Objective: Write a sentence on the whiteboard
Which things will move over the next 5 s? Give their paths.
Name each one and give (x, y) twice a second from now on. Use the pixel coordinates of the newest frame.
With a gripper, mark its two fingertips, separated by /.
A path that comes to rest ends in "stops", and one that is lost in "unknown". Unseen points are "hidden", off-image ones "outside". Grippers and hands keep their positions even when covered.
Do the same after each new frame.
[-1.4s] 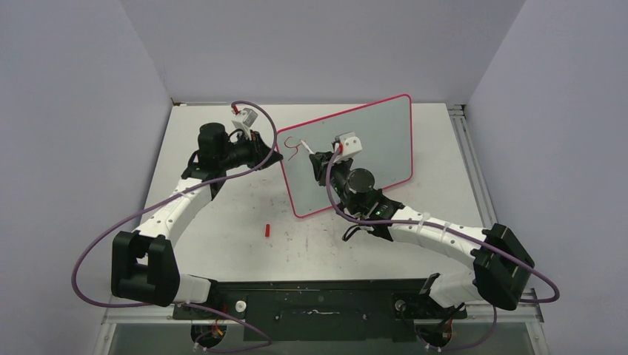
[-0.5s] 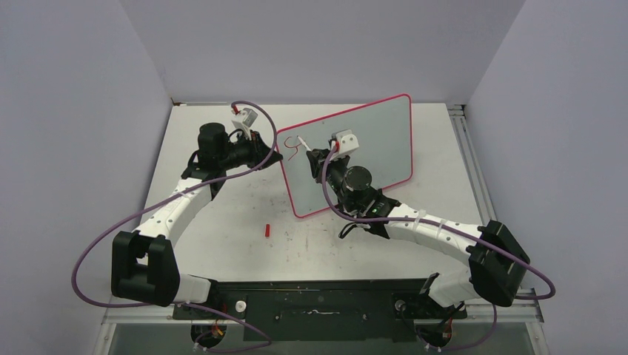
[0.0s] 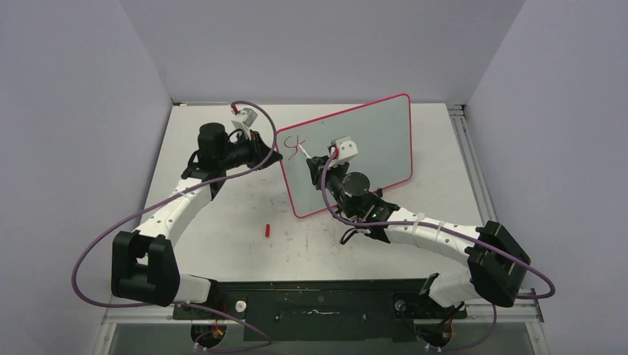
white marker with red tip: (309, 158) (311, 161) (313, 164) (314, 165) (316, 163) (326, 150) (322, 153) (319, 155) (319, 155) (320, 156) (323, 160)
robot's right gripper: (309, 159)/(314, 157) (313, 166)/(317, 165) (314, 167)/(319, 165) (315, 166)/(319, 165) (315, 165)/(320, 164) (325, 153)/(330, 151) (322, 155)/(326, 154) (320, 158)/(324, 156) (321, 156)/(325, 155) (322, 157)/(326, 156) (324, 162)/(328, 161)

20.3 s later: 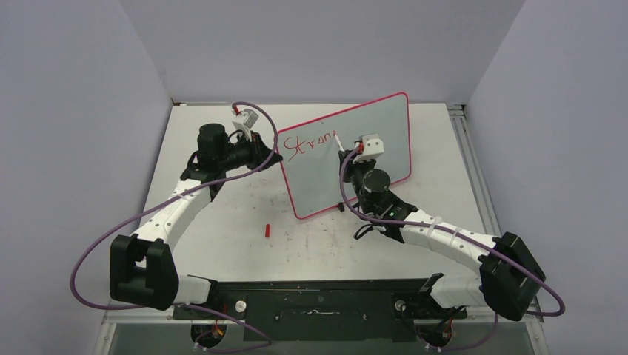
white marker with red tip: (342, 150) (343, 152) (343, 153) (342, 157) (339, 162) (345, 158) (355, 153) (364, 147) (363, 144) (359, 144) (358, 144)
robot's right gripper: (342, 151)/(347, 150) (341, 150)/(346, 149) (342, 152)/(347, 152) (340, 162)/(344, 161) (337, 164)/(342, 163) (344, 161)/(349, 160) (364, 153)/(369, 152) (369, 147)/(374, 146) (361, 147)/(365, 146) (358, 147)/(363, 146) (357, 144)/(361, 143)

